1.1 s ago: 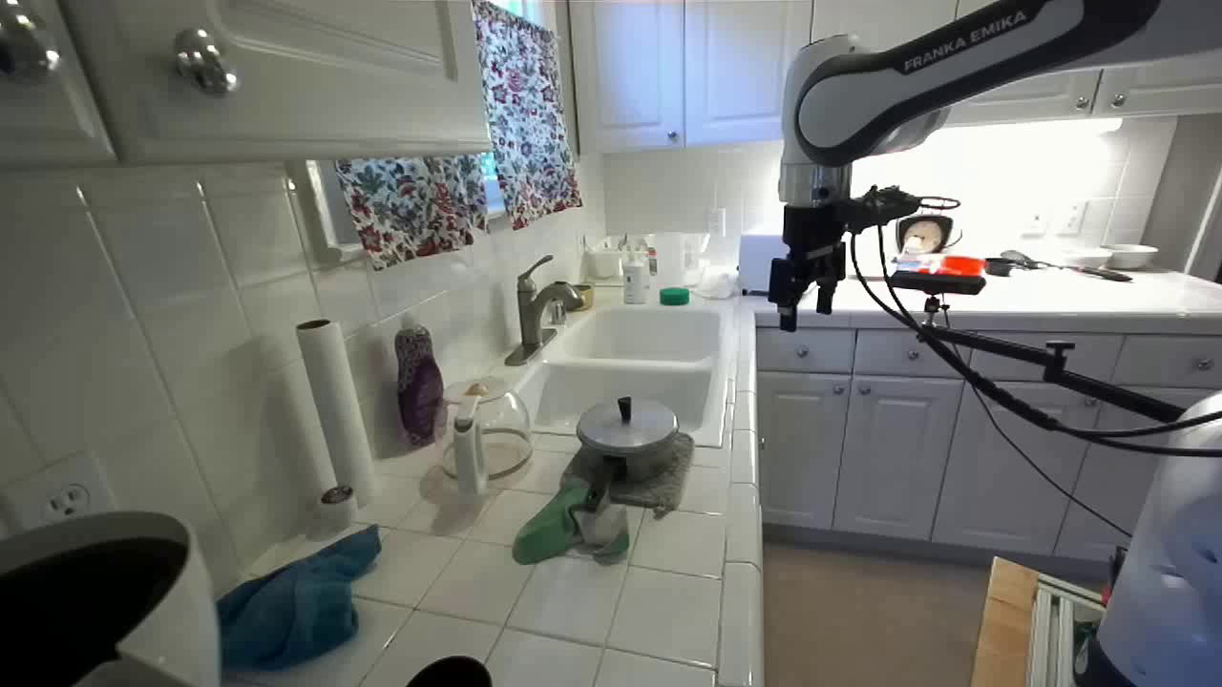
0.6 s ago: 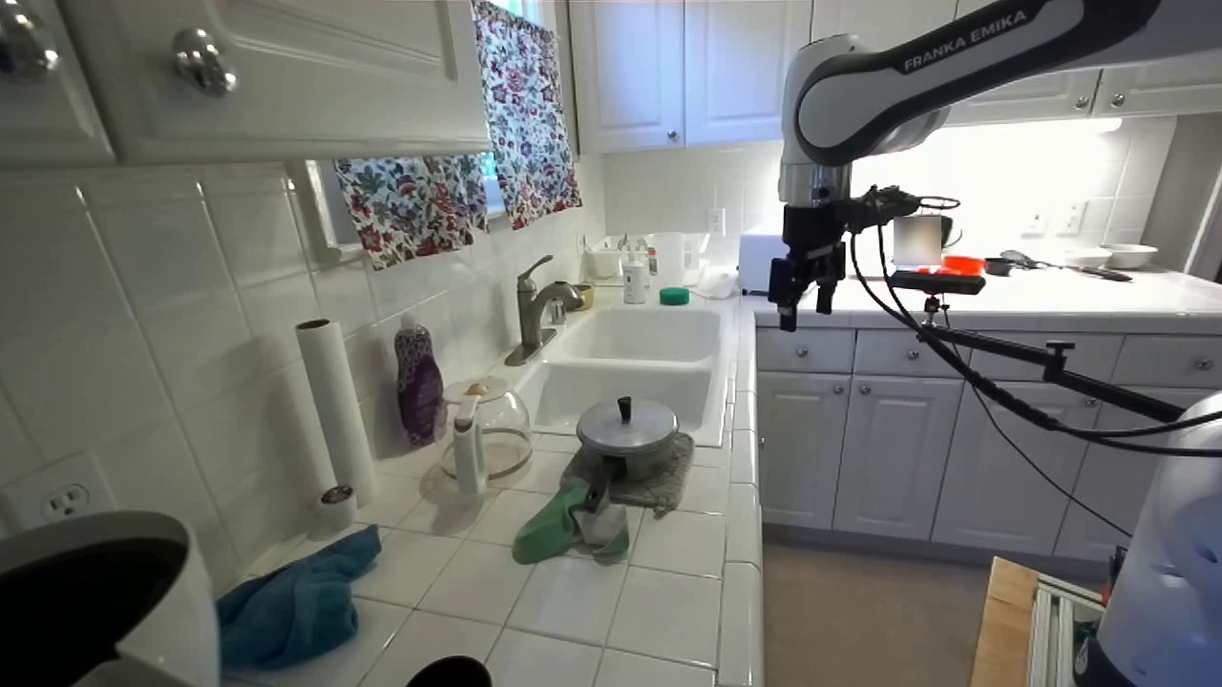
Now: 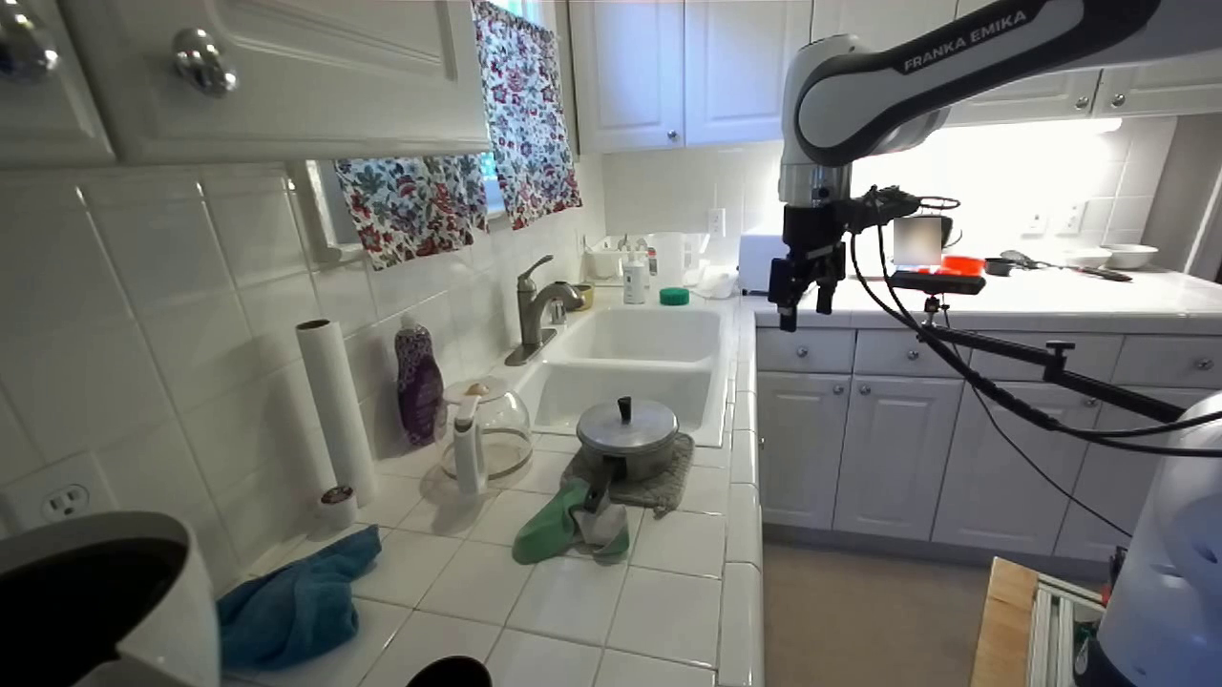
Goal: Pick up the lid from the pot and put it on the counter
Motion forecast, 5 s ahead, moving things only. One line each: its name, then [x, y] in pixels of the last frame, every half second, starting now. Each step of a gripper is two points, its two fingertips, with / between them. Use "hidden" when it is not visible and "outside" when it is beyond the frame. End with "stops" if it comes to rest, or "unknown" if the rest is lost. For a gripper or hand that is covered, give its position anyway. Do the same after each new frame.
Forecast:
silver pot lid with black knob: [626, 424] [626, 424] [626, 424] [626, 424] [626, 424] [626, 424] [626, 424] [626, 423] [625, 421] [624, 411] [640, 362]
gripper: [823, 312]/[789, 329] [823, 312]/[789, 329] [798, 313]/[765, 331] [738, 314]/[713, 335] [682, 348]/[667, 374] [653, 383]/[647, 412] [642, 385]/[637, 413] [632, 399]/[630, 415] [627, 402]/[626, 410] [625, 390]/[624, 398] [637, 339]/[635, 346]

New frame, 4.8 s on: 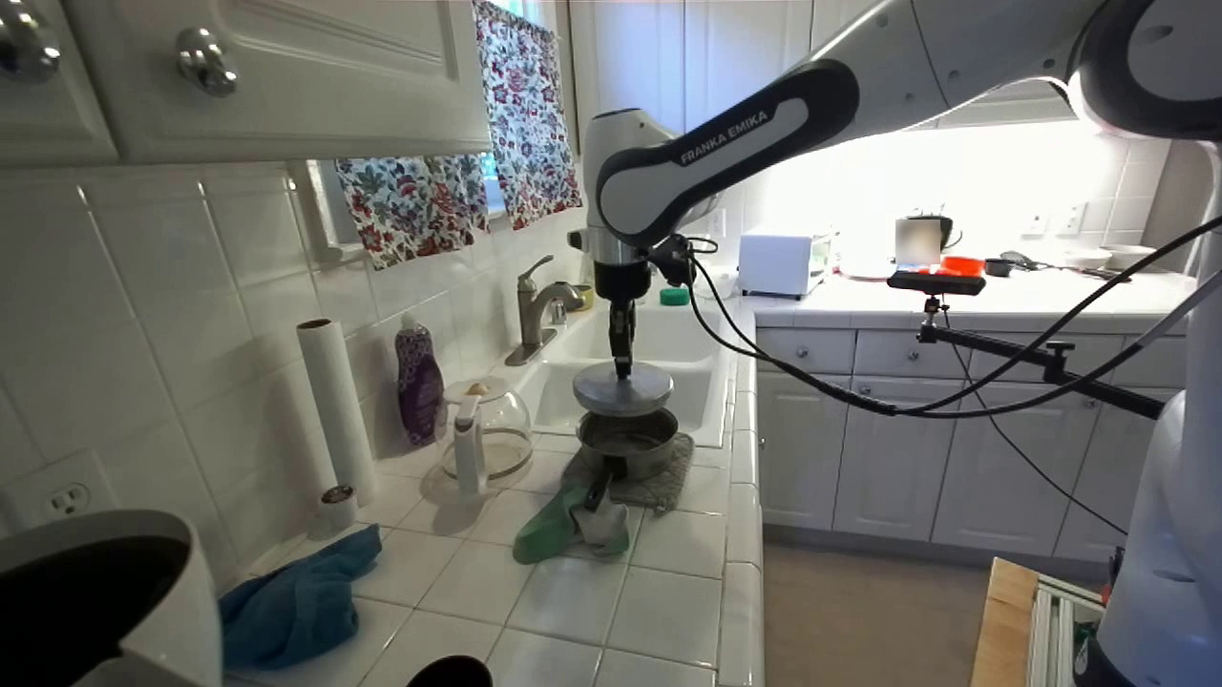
silver pot lid with black knob: [622, 385] [669, 329] [746, 311] [779, 322] [771, 333] [759, 338] [747, 342] [737, 346] stops
gripper: [626, 363]/[624, 371] [673, 308]/[670, 314] [753, 292]/[749, 298] [787, 306]/[781, 310] [780, 319]/[773, 323] [764, 319]/[756, 323] [751, 325]/[742, 328] [746, 333]/[738, 336] [750, 337]/[735, 343] [760, 311]/[730, 321] [740, 255]/[711, 266]

